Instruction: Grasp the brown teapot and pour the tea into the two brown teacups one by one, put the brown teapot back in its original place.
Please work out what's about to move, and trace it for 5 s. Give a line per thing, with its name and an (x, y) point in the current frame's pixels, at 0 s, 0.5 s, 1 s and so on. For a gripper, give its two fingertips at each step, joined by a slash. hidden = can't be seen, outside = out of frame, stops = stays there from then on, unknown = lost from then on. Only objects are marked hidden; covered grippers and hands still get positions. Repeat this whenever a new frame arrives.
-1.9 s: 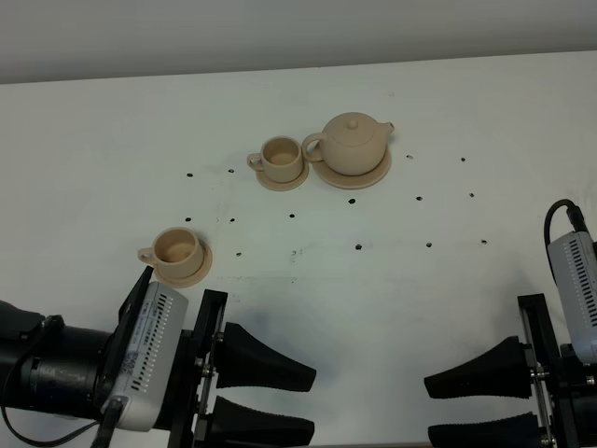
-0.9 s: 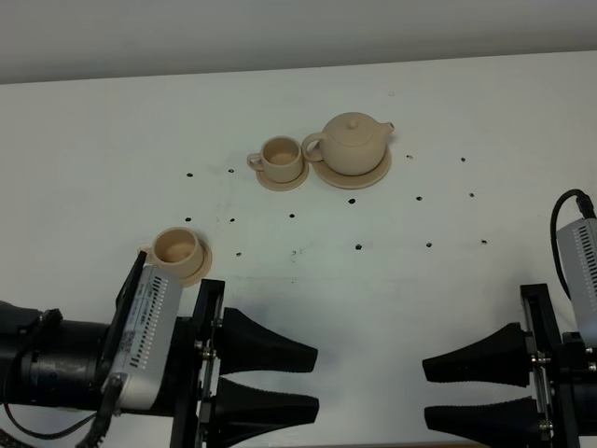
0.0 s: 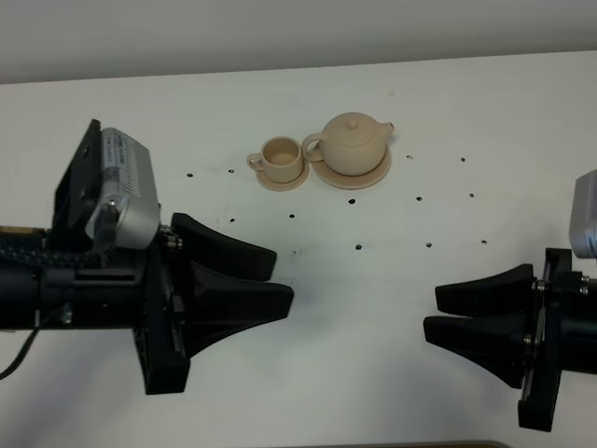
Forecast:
left gripper: (274, 267)/(292, 299) (103, 349)/(86, 388) outside outside outside outside outside outside outside outside outside
right gripper: (437, 300)/(424, 328) (462, 235)/(442, 257) (487, 171)/(462, 193) (504, 132)/(476, 153) (495, 111)/(468, 130) (470, 77)/(446, 90) (446, 41)/(425, 50) (388, 54)/(374, 68) (324, 71)/(316, 91) (321, 111)/(336, 135) (299, 130)/(327, 154)

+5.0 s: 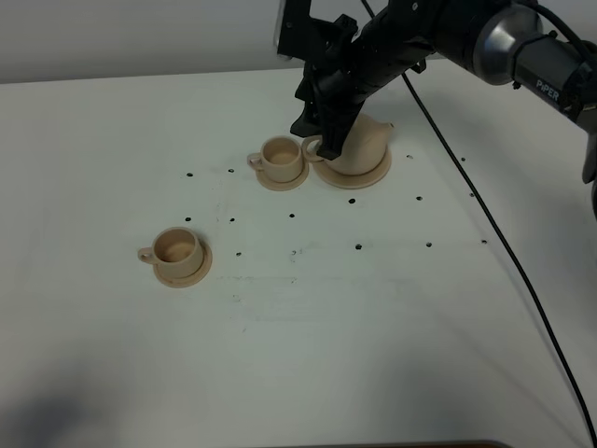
brown teapot: (352, 144) (352, 144) (352, 144) (352, 144) (352, 145) (351, 146) (348, 147) (345, 150) stops
right gripper: (298, 132)/(326, 156) (295, 142)/(322, 164) (302, 144)/(326, 165) (309, 154)/(331, 174) (304, 160)/(326, 179) (304, 166)/(327, 184) (305, 175)/(329, 189) (317, 185)/(339, 192) (318, 189)/(336, 197) (318, 194)/(333, 201) (319, 198)/(330, 205)

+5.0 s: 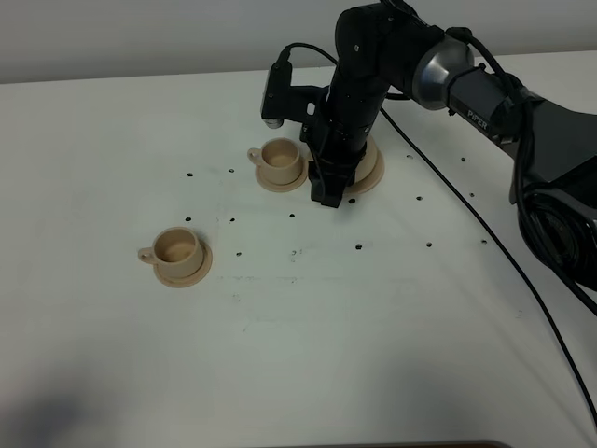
right gripper: (319, 198)/(330, 205) (327, 195)/(323, 206) (333, 197)/(321, 212) (331, 197)/(315, 214) (336, 206)/(319, 225) (344, 207)/(328, 227) (354, 203)/(335, 223) (363, 200)/(343, 219) (366, 197)/(345, 213) (368, 194)/(346, 207) (374, 188)/(349, 196)

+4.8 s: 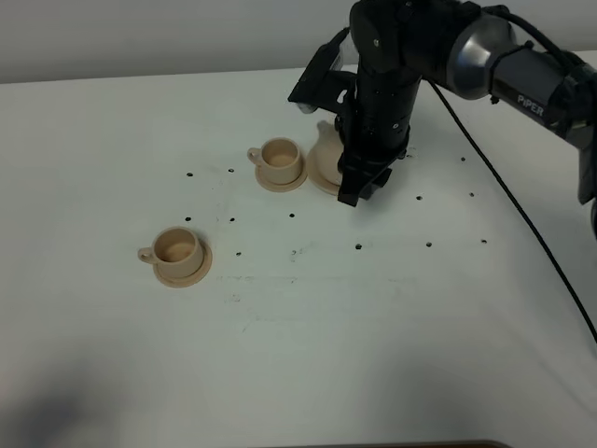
right gripper: (369, 192)/(347, 203) (380, 181)/(352, 184) (390, 171)/(358, 164) (384, 172)/(353, 163) (368, 171)/(340, 160) (369, 175)/(342, 169) (374, 174)/(347, 172) (376, 178)/(350, 177) (375, 179)/(349, 179) (377, 176)/(350, 178) (378, 174)/(350, 178)

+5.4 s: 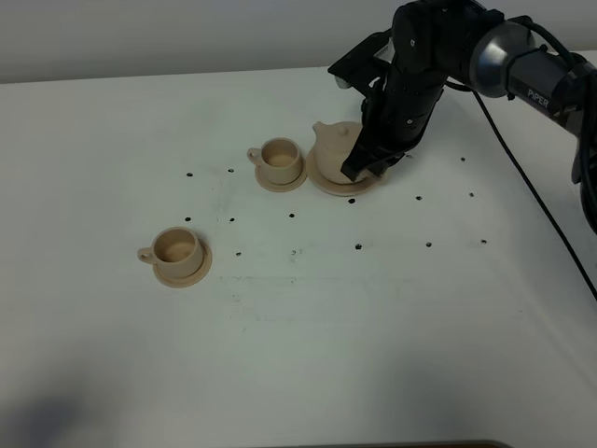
brown teapot: (347, 153) (348, 154) (349, 156) (350, 157) (350, 157) (350, 157) (350, 157) (350, 157) (349, 157) (346, 151) (339, 139)
right gripper: (377, 173)/(348, 176) (377, 176)/(347, 177) (377, 180)/(345, 178) (377, 184)/(344, 178) (368, 180)/(342, 171) (367, 165)/(344, 159) (368, 170)/(343, 168) (373, 176)/(345, 176) (377, 177)/(347, 180) (376, 171)/(344, 176) (369, 155)/(337, 161)

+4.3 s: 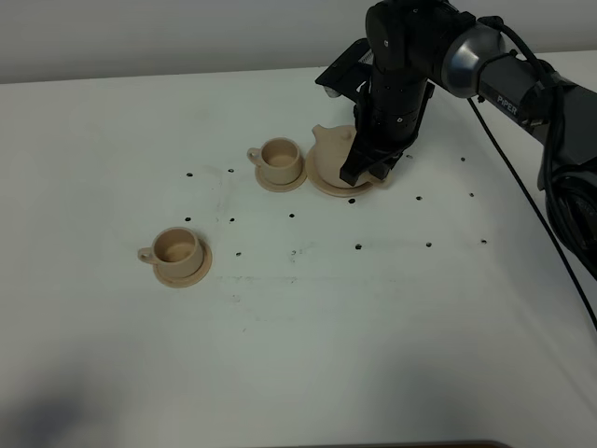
brown teapot: (348, 156) (341, 143) (335, 131) (329, 110) (326, 104) (334, 133) (335, 157) (333, 154) (333, 146) (334, 147) (331, 141)
right gripper: (379, 176)/(347, 181) (371, 161)/(340, 166) (364, 145)/(332, 152) (362, 125)/(332, 133) (364, 121)/(336, 133) (369, 147)/(346, 164) (366, 170)/(346, 190) (363, 169)/(346, 191) (361, 165)/(347, 187) (358, 168)/(350, 190) (356, 163)/(352, 184)

